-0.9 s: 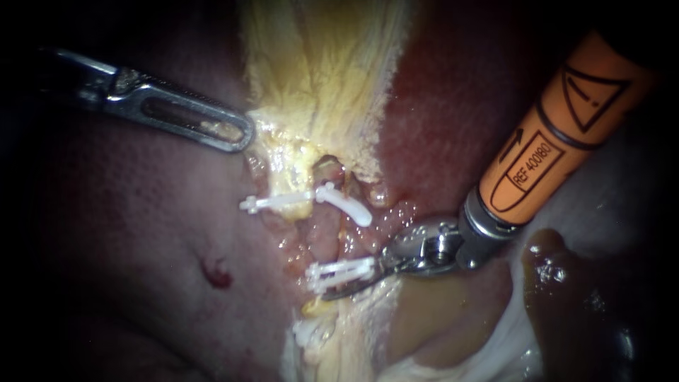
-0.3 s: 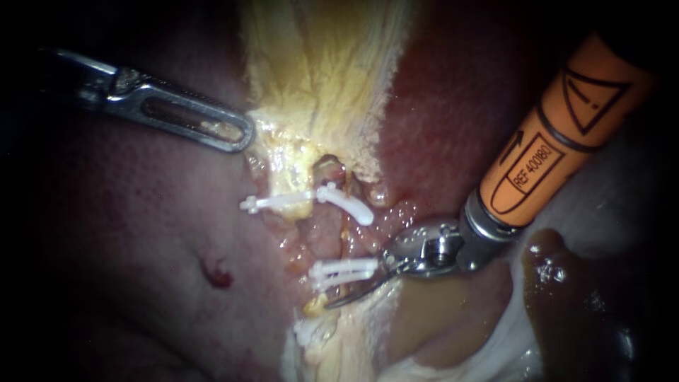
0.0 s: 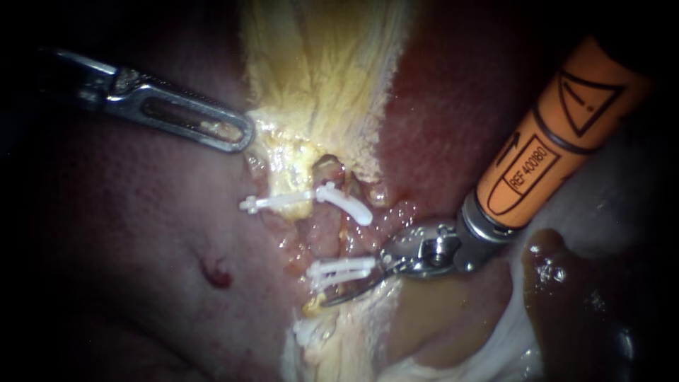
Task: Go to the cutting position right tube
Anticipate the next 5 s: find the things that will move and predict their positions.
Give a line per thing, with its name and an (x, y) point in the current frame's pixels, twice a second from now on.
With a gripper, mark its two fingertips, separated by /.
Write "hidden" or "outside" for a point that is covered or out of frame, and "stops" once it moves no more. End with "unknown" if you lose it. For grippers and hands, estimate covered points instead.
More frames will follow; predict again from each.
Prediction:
curved white surgical clip: (346, 202) (348, 202) (348, 202) (348, 202) (348, 202) (348, 202) (346, 204) (341, 207) (338, 207) (334, 208) (339, 215)
white surgical clip: (343, 265) (349, 263) (350, 263) (350, 263) (350, 263) (351, 265) (349, 269) (341, 272) (337, 272) (333, 273) (342, 281)
white surgical clip: (344, 276) (350, 276) (350, 276) (350, 276) (350, 276) (351, 277) (349, 279) (343, 283) (338, 282) (334, 284) (343, 291)
right gripper: (318, 267)/(319, 306) (330, 263)/(333, 303) (362, 242)/(370, 285) (364, 233)/(368, 280) (355, 228)/(361, 273) (334, 216)/(337, 261) (327, 224)/(335, 273) (307, 236)/(322, 287) (286, 237)/(303, 288) (278, 238)/(294, 290) (281, 246)/(299, 299)

